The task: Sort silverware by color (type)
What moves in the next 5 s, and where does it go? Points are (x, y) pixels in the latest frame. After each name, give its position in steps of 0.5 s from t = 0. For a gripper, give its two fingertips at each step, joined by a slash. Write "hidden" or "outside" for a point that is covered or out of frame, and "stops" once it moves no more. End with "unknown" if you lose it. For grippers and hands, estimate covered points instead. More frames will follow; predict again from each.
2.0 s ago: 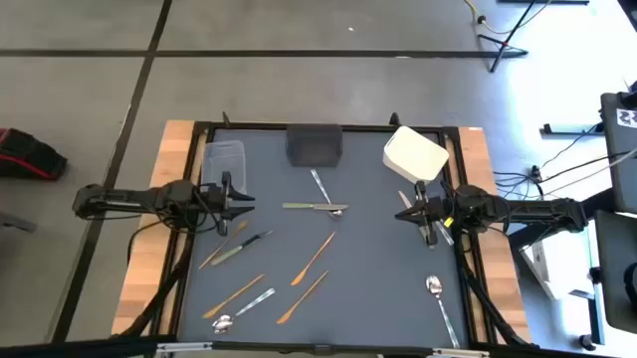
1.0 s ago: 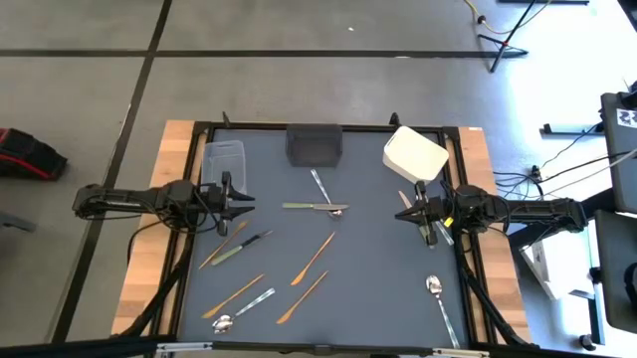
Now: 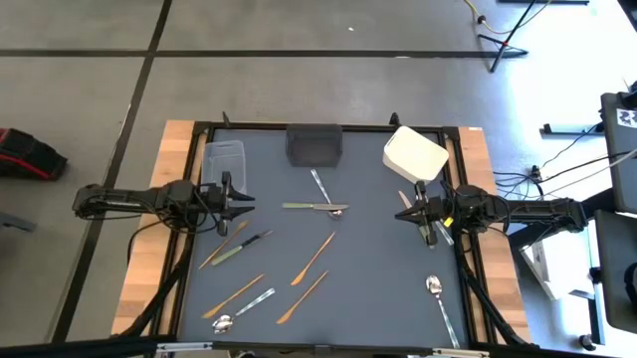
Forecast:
silver spoon with patterned handle: (434, 221) (434, 221) (434, 221) (434, 221) (434, 221) (434, 221) (435, 220) (433, 215) (414, 195) (408, 165) (409, 158)
robot's left gripper: (255, 201)/(255, 208) (253, 192)/(253, 200) (251, 187)/(251, 194) (255, 190)/(255, 197) (251, 193)/(250, 201) (250, 193)/(249, 201) (250, 193)/(249, 200) (250, 192)/(249, 200) stops
robot's right gripper: (396, 218)/(395, 217) (395, 206)/(395, 206) (403, 187)/(403, 187) (423, 189)/(423, 189) (431, 210)/(434, 208) (428, 212)/(434, 207) (426, 211)/(428, 209) (427, 206)/(427, 206) (407, 174)/(407, 174) (409, 137)/(409, 137) (416, 147)/(416, 147)

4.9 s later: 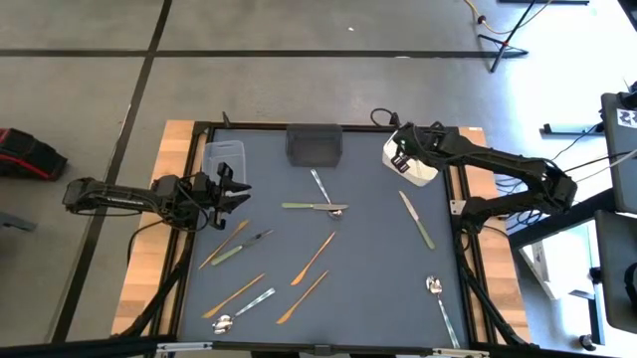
silver spoon with patterned handle: (443, 310) (443, 310) (443, 310) (443, 310) (443, 310) (443, 310) (443, 310) (426, 301) (402, 239) (411, 179) (418, 152)
robot's left gripper: (251, 188)/(250, 195) (251, 188)/(251, 195) (251, 188)/(250, 196) (251, 190)/(250, 197) (246, 185)/(245, 193) (240, 182)/(240, 190) (239, 181)/(239, 190) (241, 185)/(240, 194) (242, 188)/(241, 197) (246, 191)/(246, 200) (255, 197)/(255, 205)
robot's right gripper: (413, 144)/(413, 144) (413, 151)/(413, 151) (407, 160)/(413, 155) (405, 225)/(411, 219) (423, 298)/(429, 293) (439, 313)/(447, 308) (442, 313)/(449, 308) (434, 305)/(435, 304) (393, 223)/(393, 223) (409, 166)/(409, 166) (410, 149)/(410, 149)

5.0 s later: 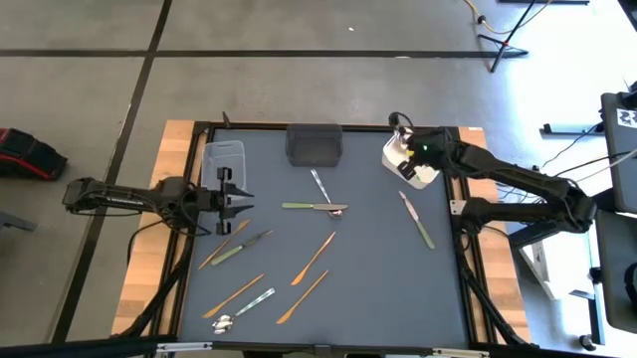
silver spoon with patterned handle: (418, 152) (419, 162) (414, 166) (412, 167) (411, 166) (411, 166) (411, 166) (411, 166) (411, 166) (411, 166) hidden
silver spoon with patterned handle: (326, 195) (326, 195) (326, 195) (326, 195) (326, 195) (326, 195) (326, 194) (326, 191) (326, 189) (329, 180) (348, 163)
robot's left gripper: (255, 197)/(255, 205) (257, 184)/(259, 192) (257, 188)/(259, 196) (256, 181)/(258, 189) (256, 176)/(259, 187) stops
robot's right gripper: (410, 149)/(410, 149) (418, 164)/(418, 163) (415, 164)/(421, 160) (378, 158)/(383, 151) (335, 173)/(339, 166) (323, 190)/(328, 184) (320, 192)/(325, 185) (321, 192)/(323, 189) (322, 189)/(323, 189) (328, 180)/(328, 179) (347, 158)/(348, 157)

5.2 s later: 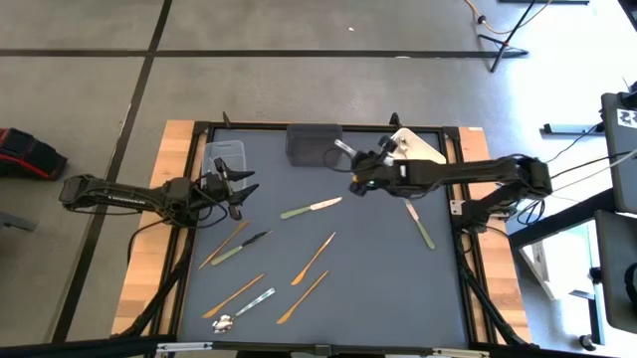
silver spoon with patterned handle: (358, 157) (391, 147) (402, 154) (403, 156) stops
robot's left gripper: (255, 174)/(259, 185) (255, 174)/(259, 185) (255, 174)/(259, 185) (255, 174)/(259, 185) (256, 176)/(260, 187) (261, 186)/(263, 198) (274, 217)/(273, 229) (265, 260)/(264, 273) (251, 289)/(248, 301) (256, 295)/(253, 307) (256, 296)/(253, 307)
robot's right gripper: (359, 156)/(360, 155) (392, 145)/(393, 144) (405, 146)/(406, 145) (405, 149)/(408, 147) (363, 162)/(368, 156) (335, 200)/(338, 192) (329, 222)/(330, 213) (328, 228)/(329, 219) stops

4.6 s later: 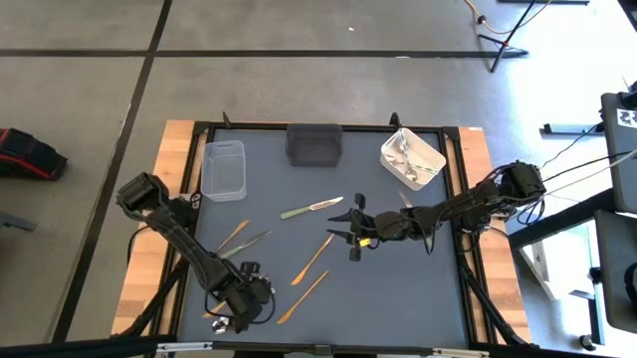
silver spoon with patterned handle: (243, 311) (244, 305) (246, 298) (248, 291) (269, 267) (276, 245) (276, 239) (279, 237) (311, 209) (354, 169) (389, 152)
wooden knife: (232, 296) hidden hidden hidden (235, 283) stops
robot's left gripper: (257, 296)/(255, 308) (256, 297)/(253, 306) (255, 300)/(255, 302) (260, 290)/(259, 293) (275, 265)/(274, 268) (281, 243)/(281, 246) (280, 236)/(280, 239) (281, 234)/(281, 240) (279, 216)/(280, 226) stops
robot's right gripper: (327, 229)/(328, 220) (327, 228)/(328, 219) (327, 228)/(328, 219) (327, 227)/(328, 219) (323, 226)/(324, 217) (293, 241)/(292, 222) (272, 245)/(271, 231) (270, 234)/(270, 232) (305, 207)/(305, 207) (356, 157)/(356, 156) (394, 149)/(395, 149)

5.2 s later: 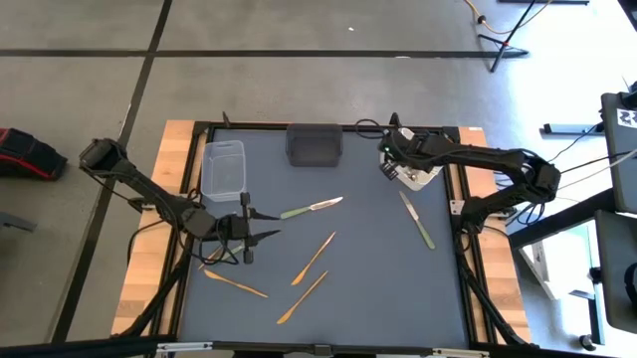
green-handled knife: (312, 207) (312, 207) (312, 207) (311, 207) (311, 209) (311, 211) (311, 211) (308, 198) (304, 165) (310, 135) (314, 137)
robot's right gripper: (401, 153)/(401, 153) (404, 159)/(409, 155) (326, 180)/(330, 170) (307, 201)/(310, 190) (299, 217)/(300, 207) (301, 213)/(301, 212) (301, 212)/(301, 211) (296, 200)/(296, 199) (295, 158)/(295, 157) (305, 125)/(305, 125) (311, 130)/(311, 130)

